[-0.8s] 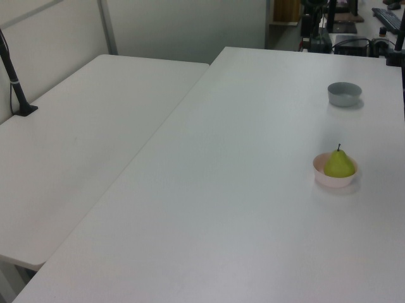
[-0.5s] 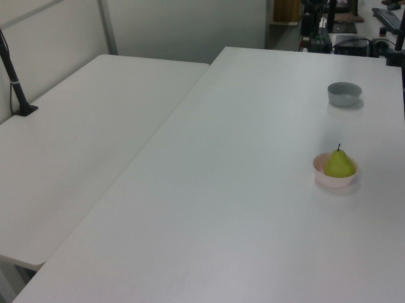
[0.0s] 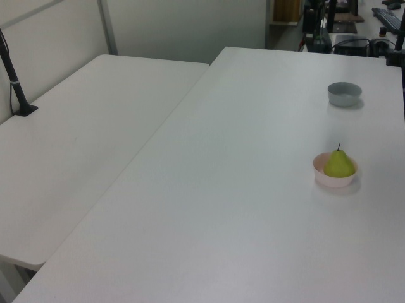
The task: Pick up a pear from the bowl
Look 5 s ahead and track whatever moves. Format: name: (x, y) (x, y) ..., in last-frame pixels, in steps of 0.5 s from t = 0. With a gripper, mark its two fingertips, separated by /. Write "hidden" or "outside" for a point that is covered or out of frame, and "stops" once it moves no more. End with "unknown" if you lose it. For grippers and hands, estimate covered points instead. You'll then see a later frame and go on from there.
green pear: (339, 165) (339, 165) (339, 165) (339, 165) (339, 165) (339, 165) (338, 165) (336, 161) (338, 127) (327, 96) (314, 75)
gripper: (316, 34)/(309, 45) (340, 45)/(343, 57) (346, 75)/(360, 89) (341, 109)/(358, 125) (334, 137)/(353, 153) (335, 151)/(354, 168) (335, 159)/(349, 172) (333, 156)/(347, 168) (335, 123)/(349, 134) (334, 81)/(341, 92) (315, 71)/(317, 81)

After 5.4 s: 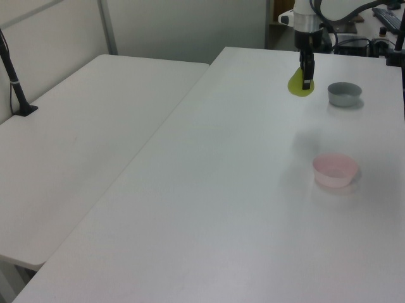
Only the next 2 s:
green pear: (301, 83) (295, 101) (293, 122) stops
gripper: (304, 79)/(306, 89) (298, 97)/(301, 107) (295, 120)/(298, 130) (293, 116)/(297, 129) (295, 74)/(292, 88)

